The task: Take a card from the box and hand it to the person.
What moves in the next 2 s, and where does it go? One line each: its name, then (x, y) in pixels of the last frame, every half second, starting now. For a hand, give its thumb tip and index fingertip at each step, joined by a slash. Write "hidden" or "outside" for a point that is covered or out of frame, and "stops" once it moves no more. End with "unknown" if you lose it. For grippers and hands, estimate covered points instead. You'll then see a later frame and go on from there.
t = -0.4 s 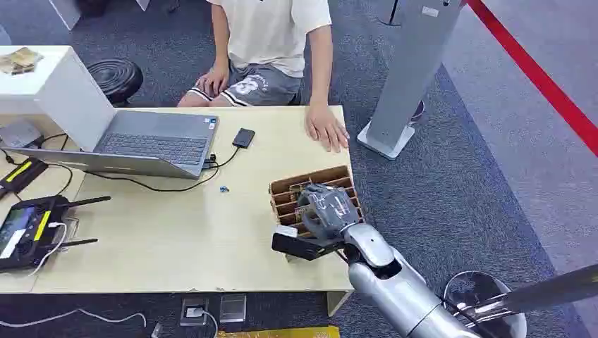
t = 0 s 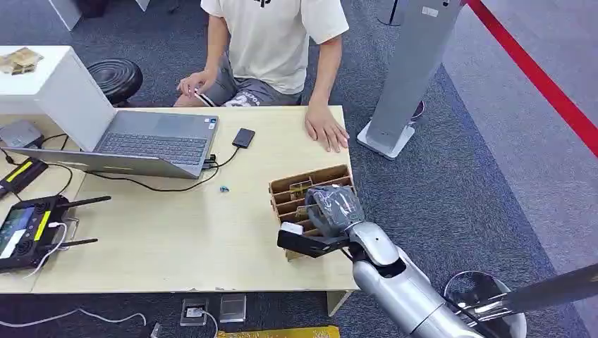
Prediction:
gold card: (308, 213) (313, 204) (319, 170) (244, 124) (170, 78)
robot hand: (310, 214)/(307, 201) (315, 207)/(313, 197) (326, 176)/(324, 166) (326, 173)/(325, 147) (325, 170)/(326, 127)
human hand on the left: (199, 91)/(190, 96) (171, 112)/(159, 120) (173, 115)/(161, 124) stops
human hand on the right: (314, 139)/(328, 150) (315, 138)/(327, 149) (320, 124)/(319, 141) (252, 100)/(242, 115) (183, 76)/(165, 89)

